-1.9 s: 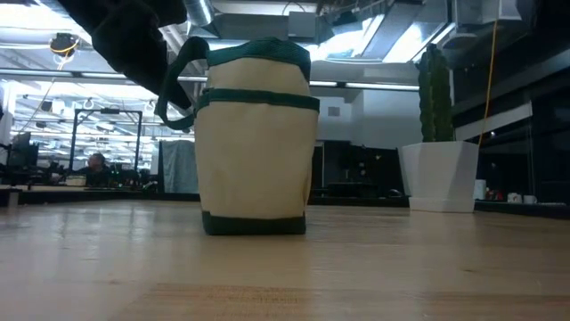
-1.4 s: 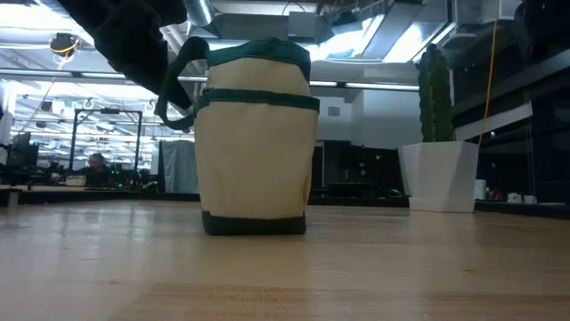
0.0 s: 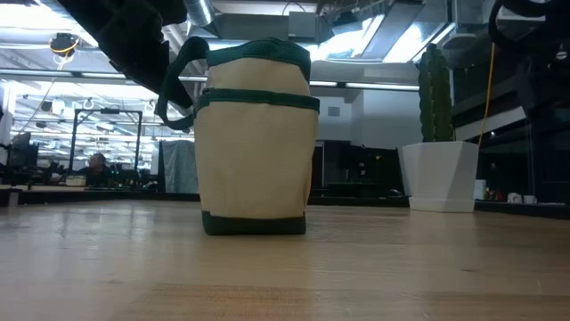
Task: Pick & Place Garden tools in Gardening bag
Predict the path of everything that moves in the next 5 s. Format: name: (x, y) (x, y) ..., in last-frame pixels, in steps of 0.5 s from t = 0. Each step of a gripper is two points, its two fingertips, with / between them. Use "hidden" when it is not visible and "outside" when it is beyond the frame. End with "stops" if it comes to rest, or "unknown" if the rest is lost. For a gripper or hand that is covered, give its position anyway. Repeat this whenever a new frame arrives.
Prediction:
robot's left gripper: (188, 106)/(189, 105) (188, 106)/(189, 105) (194, 101)/(195, 99) (194, 101)/(195, 99) (194, 100)/(194, 98) (189, 46)/(183, 40) (161, 5)/outside (159, 1)/outside stops
robot's right gripper: outside outside outside outside outside (568, 219)/(566, 218) (500, 211)/(500, 210) (484, 202)/(482, 201) (467, 167)/(467, 166) (477, 167)/(477, 167) (502, 199)/(508, 195)

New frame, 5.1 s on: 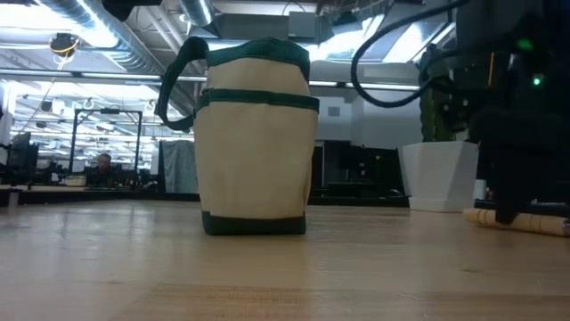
wooden-handled garden trowel: (559, 226) (554, 225) (550, 224) (495, 200) (407, 160) (365, 114) (325, 68) (286, 22) (270, 23) (260, 40) (254, 52)
robot's right gripper: (502, 210)/(509, 207) (501, 221)/(505, 220) (489, 221)/(491, 220) (444, 191)/(446, 191) (374, 143)/(376, 146) (312, 62)/(314, 67) outside outside outside outside outside

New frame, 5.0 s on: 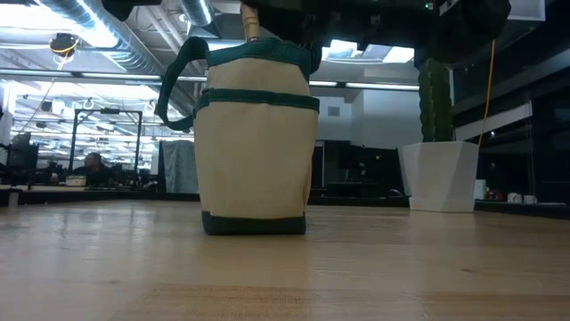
beige and green gardening bag: (255, 137) (255, 137) (255, 137) (255, 137) (255, 137) (255, 137) (255, 137) (255, 137) (255, 137) (246, 132) (244, 131)
wooden-handled garden trowel: (254, 52) (244, 103) hidden hidden hidden hidden hidden hidden hidden hidden hidden
robot's right gripper: outside outside/(244, 14) outside/(251, 17) (276, 54)/(282, 73) (293, 87)/(301, 104) (287, 71)/(296, 88) (271, 88)/(276, 102) (285, 118)/(288, 126) (305, 185)/(304, 187) (262, 170)/(259, 171) (255, 148)/(262, 155)

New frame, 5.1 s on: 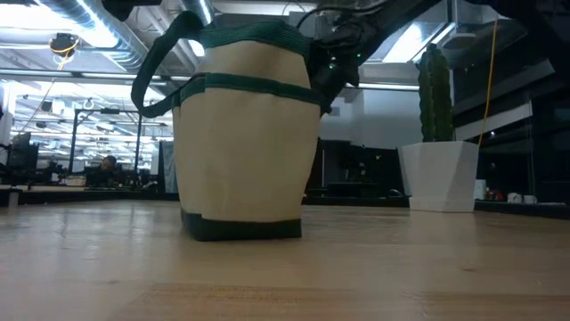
green-handled garden tool: hidden hidden (294, 206) (296, 206) (299, 207) (302, 208) (303, 208) (307, 169) (302, 110) (295, 80) (287, 58)
robot's right gripper: (260, 152)/(270, 161) (274, 186)/(286, 189) (280, 203)/(290, 201) (303, 207)/(306, 201) (311, 210)/(311, 209) (310, 210)/(311, 209) (313, 210)/(313, 210) (313, 167)/(313, 168) (303, 105)/(304, 106) (299, 46)/(298, 48) (311, 23)/(309, 25)

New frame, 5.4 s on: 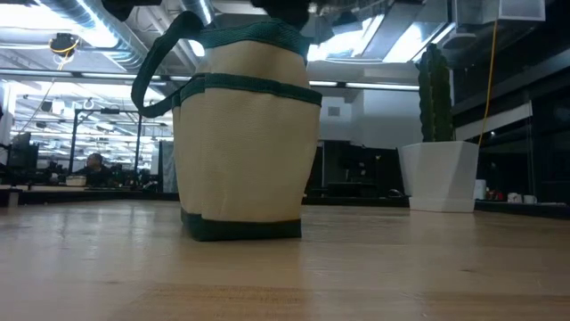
green-handled garden tool: (281, 40) (274, 37) (272, 36) (267, 33) (256, 29) (237, 24) (226, 21) (225, 21) (222, 22) (220, 22) (230, 22)
robot's left gripper: (159, 0)/outside (160, 1)/outside outside (202, 9)/outside (209, 10)/outside (208, 13)/outside (222, 17)/(229, 0) (224, 12)/(231, 3) (226, 9)/(228, 6) (236, 2)/outside outside
robot's right gripper: outside outside outside outside outside (230, 22)/(231, 24) (230, 26)/(231, 27) (231, 27)/(233, 28) (235, 35)/(238, 38) (321, 69)/(315, 84) (414, 63)/(403, 75)

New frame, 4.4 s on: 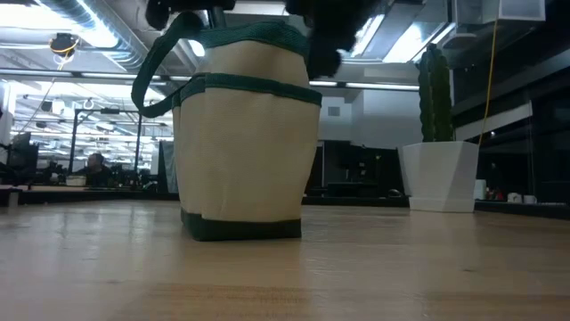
green-handled garden tool: (218, 22) (228, 22) (238, 22) (243, 27) (244, 34) (251, 25) (254, 25) hidden hidden hidden hidden
robot's left gripper: (232, 4)/(233, 2) outside outside outside (263, 3)/outside outside outside (257, 10)/(256, 1) (260, 32)/(260, 14) (257, 43)/(260, 18) (238, 10)/outside
robot's right gripper: (293, 64)/(291, 78) (400, 67)/(389, 80) (475, 66)/(467, 72) (454, 35)/(446, 44) (419, 22)/(412, 29) (422, 32)/(415, 39) (423, 34)/(415, 40) stops

